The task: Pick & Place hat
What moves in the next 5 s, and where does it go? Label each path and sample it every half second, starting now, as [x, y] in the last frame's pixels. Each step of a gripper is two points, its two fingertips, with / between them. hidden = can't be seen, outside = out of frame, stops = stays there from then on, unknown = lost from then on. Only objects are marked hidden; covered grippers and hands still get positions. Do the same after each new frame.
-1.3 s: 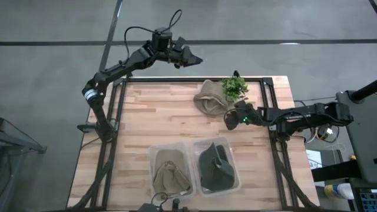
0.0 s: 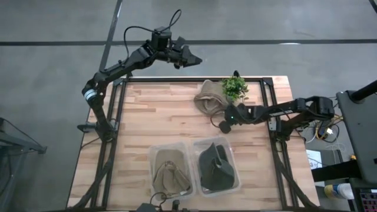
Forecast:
tan baseball cap: [212, 98] [212, 98] [212, 98] [212, 99] [215, 105] [217, 110] [221, 116] [224, 119] stops
robot's left gripper: [199, 63]/[201, 61] [199, 63]/[201, 62] [199, 64]/[201, 62] [199, 63]/[201, 61] [199, 63]/[201, 61] [199, 63]/[201, 61] [199, 64]/[201, 62] [197, 70]/[199, 68] [196, 83]/[199, 80] [200, 95]/[205, 94] [203, 108]/[209, 108]
robot's right gripper: [224, 118]/[224, 118] [229, 114]/[231, 113] [227, 113]/[234, 109] [223, 111]/[230, 107] [222, 109]/[226, 106] [222, 112]/[222, 112] [235, 125]/[235, 125] [239, 127]/[240, 126] [237, 131]/[242, 130] [244, 117]/[244, 114] [255, 107]/[253, 102]

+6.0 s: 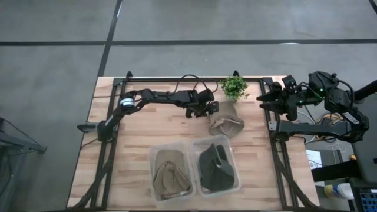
tan baseball cap: [226, 120] [222, 120] [219, 121] [210, 113] [201, 105] [191, 115] [180, 129] [169, 143] [170, 155] [173, 167] [174, 172]
robot's left gripper: [207, 114]/[213, 113] [210, 111]/[210, 111] [207, 111]/[207, 111] [198, 99]/[198, 99] [187, 92]/[187, 92] [175, 86]/[175, 86] [160, 109]/[160, 109] [153, 126]/[153, 126] [159, 143]/[159, 143] [160, 156]/[160, 156] [160, 157]/[162, 157]
robot's right gripper: [258, 106]/[255, 99] [257, 105]/[254, 99] [254, 105]/[252, 99] [254, 105]/[252, 98] [252, 104]/[251, 96] [248, 104]/[247, 97] [242, 105]/[241, 98] [232, 104]/[233, 97] stops

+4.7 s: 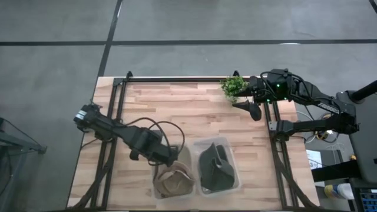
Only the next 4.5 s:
robot's left gripper: [161, 157]/[161, 157] [159, 155]/[164, 156] [166, 119]/[173, 123] [177, 100]/[181, 108] [169, 94]/[169, 102] [155, 100]/[156, 106] [152, 104]/[154, 110] [148, 106]/[150, 112] stops
robot's right gripper: [232, 105]/[233, 96] [232, 106]/[233, 97] [229, 106]/[229, 97] [221, 104]/[220, 94] [225, 102]/[225, 92] [232, 111]/[231, 101] [234, 119]/[233, 109] [235, 123]/[235, 113] stops

